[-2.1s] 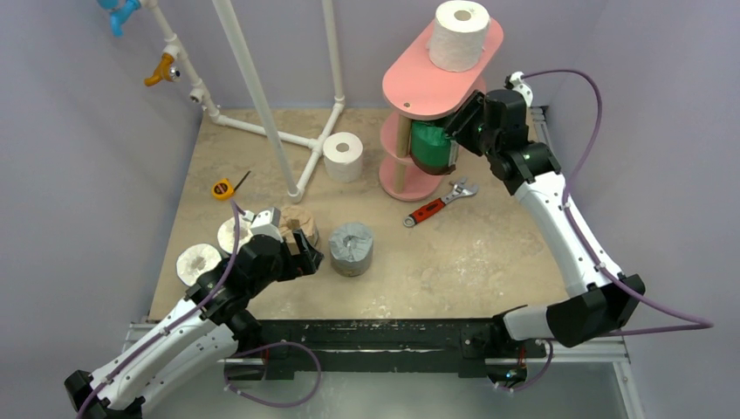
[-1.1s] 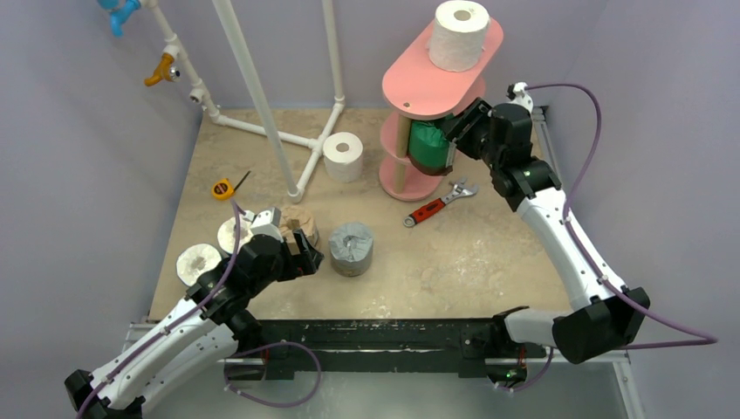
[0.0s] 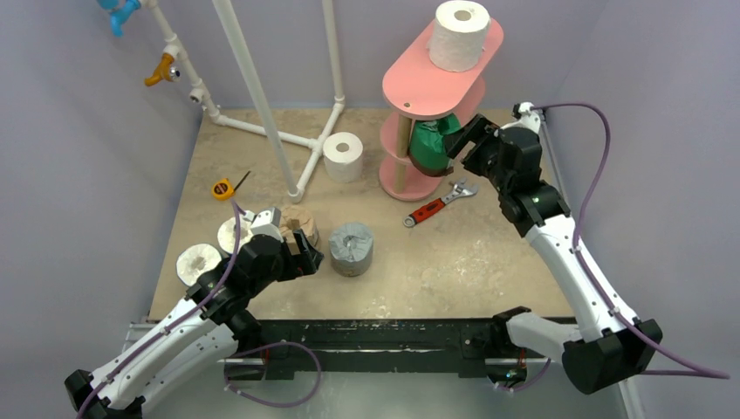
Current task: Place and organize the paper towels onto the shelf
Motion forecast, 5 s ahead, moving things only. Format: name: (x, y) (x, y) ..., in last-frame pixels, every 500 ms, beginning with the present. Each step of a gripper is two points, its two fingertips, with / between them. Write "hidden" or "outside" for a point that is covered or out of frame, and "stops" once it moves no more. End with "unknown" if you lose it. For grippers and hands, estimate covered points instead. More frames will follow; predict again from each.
green and brown wrapped roll: (434, 146) (452, 208) (467, 242) (466, 242) (466, 242) (466, 242) (464, 242) (463, 238) (467, 219) (431, 207) (400, 213)
robot's left gripper: (292, 261)/(322, 255) (293, 261)/(322, 256) (294, 262)/(323, 256) (301, 261)/(330, 256) (301, 263)/(329, 259) (302, 265)/(329, 260) (301, 264)/(329, 260) (296, 261)/(324, 256) (294, 261)/(323, 256) (299, 251)/(325, 247) (326, 225)/(337, 237)
robot's right gripper: (446, 137)/(470, 150) (452, 138)/(482, 149) (462, 187)/(491, 202) (472, 220)/(496, 238) (477, 225)/(498, 244) (474, 236)/(493, 253) (471, 236)/(485, 249) (475, 239)/(486, 249) (479, 217)/(490, 225) (444, 200)/(453, 205) (420, 208)/(422, 208)

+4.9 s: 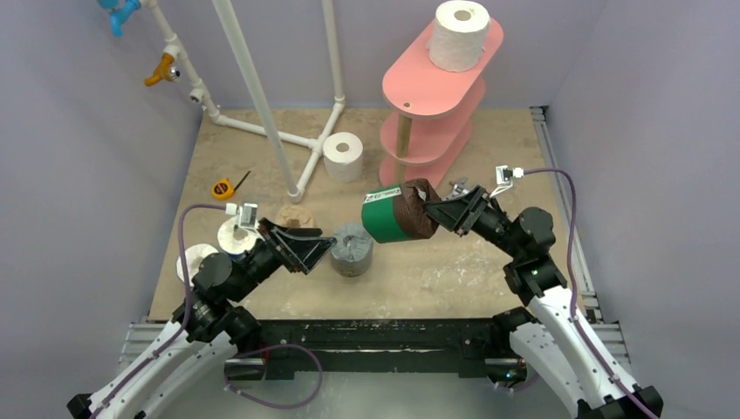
green and brown wrapped roll: (400, 212) (398, 218) (398, 218) (397, 218) (398, 220) (394, 220) (390, 221) (395, 231) (407, 248) (410, 257) (409, 265)
robot's left gripper: (321, 229)/(335, 238) (352, 220)/(354, 236) (364, 222)/(360, 237) (375, 226)/(368, 239) (383, 229)/(378, 238) (389, 230)/(386, 234) (383, 232)/(381, 237) (371, 236)/(377, 240) (408, 256)/(414, 264) (411, 263)/(417, 272) (412, 262)/(421, 278)
robot's right gripper: (422, 205)/(425, 206) (422, 209)/(420, 208) (423, 209)/(421, 208) (422, 209)/(420, 208) (421, 212)/(420, 211) (419, 216)/(420, 215) (421, 211)/(433, 209) (453, 199)/(480, 207) (471, 203)/(501, 218) (474, 211)/(502, 229) (474, 212)/(502, 230)

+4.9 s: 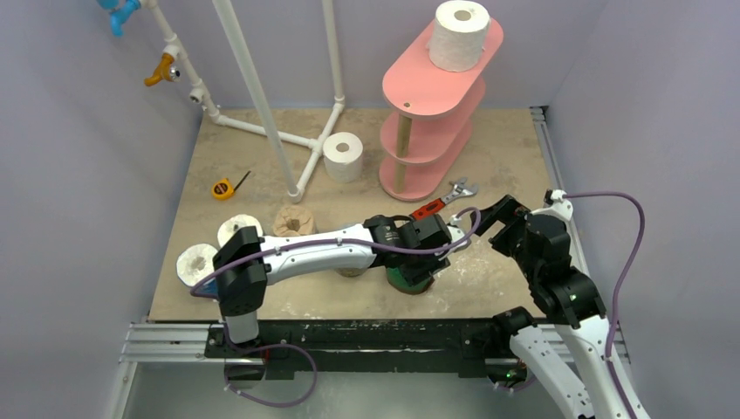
green and brown wrapped roll: (409, 265) (409, 265) (409, 265) (409, 265) (409, 265) (409, 265) (407, 250) (435, 194) (436, 159) (436, 144) (435, 145)
robot's left gripper: (412, 263)/(420, 278) (403, 240)/(419, 266) (335, 239)/(359, 258) (316, 239)/(341, 252) (310, 241)/(334, 252) (309, 242)/(334, 253) (307, 242)/(332, 253) (303, 242)/(328, 253) (296, 242)/(320, 253) stops
robot's right gripper: (474, 212)/(502, 230) (467, 213)/(496, 229) (429, 234)/(458, 237) (412, 249)/(441, 249) (411, 253)/(437, 252) (413, 259)/(429, 258) (416, 247)/(429, 246) (447, 191)/(460, 194) (451, 153)/(464, 157) (450, 137)/(463, 142) (449, 133)/(464, 140)

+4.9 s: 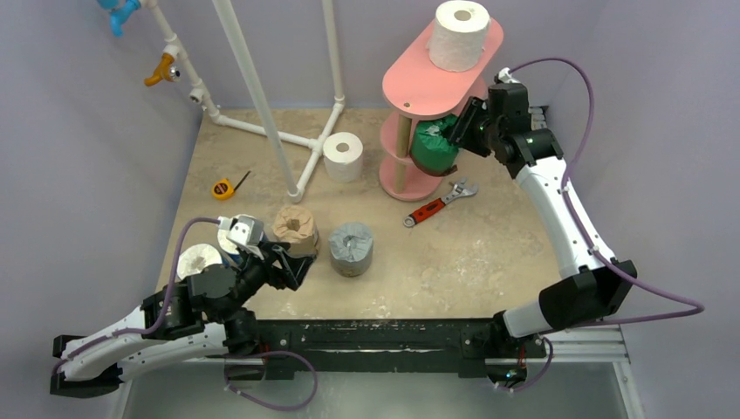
robot's right gripper: (449, 134)/(464, 141) (448, 121)/(462, 128) (447, 126)/(459, 134) (447, 123)/(458, 133) (449, 117)/(461, 128) (451, 117)/(465, 130) (454, 122)/(467, 133) (450, 122)/(459, 131) (449, 118)/(459, 129) (448, 121)/(455, 127) (453, 124)/(457, 127)

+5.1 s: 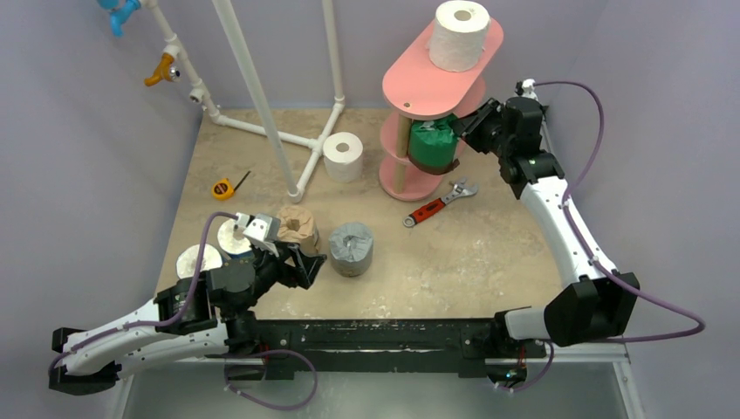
green and brown wrapped roll: (434, 142) (445, 138) (444, 132) (445, 130) stops
robot's right gripper: (454, 124)/(458, 127) (466, 121)/(470, 124) (468, 116)/(471, 120) (470, 117)/(473, 121) (473, 113)/(475, 118) (468, 110)/(470, 115) (462, 102)/(469, 118) (482, 100)/(497, 117) (442, 152)/(478, 158) (440, 158)/(476, 161) (427, 148)/(463, 151)

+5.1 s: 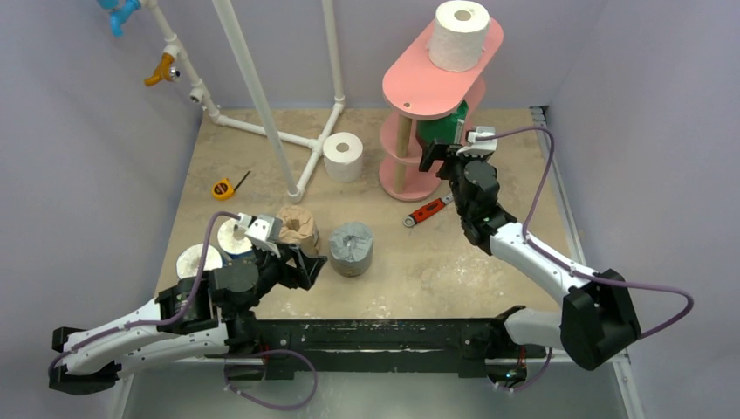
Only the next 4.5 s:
green and brown wrapped roll: (442, 125) (442, 123) (446, 116) (454, 104) (457, 100) (459, 95) (460, 93) hidden hidden hidden
robot's right gripper: (425, 144)/(462, 147) (427, 137)/(463, 142) (430, 130)/(464, 136) (437, 122)/(471, 130) (440, 114)/(473, 122) (440, 108)/(474, 116) (442, 101)/(475, 109) (441, 98)/(474, 106) (442, 97)/(475, 105) (443, 93)/(476, 101)

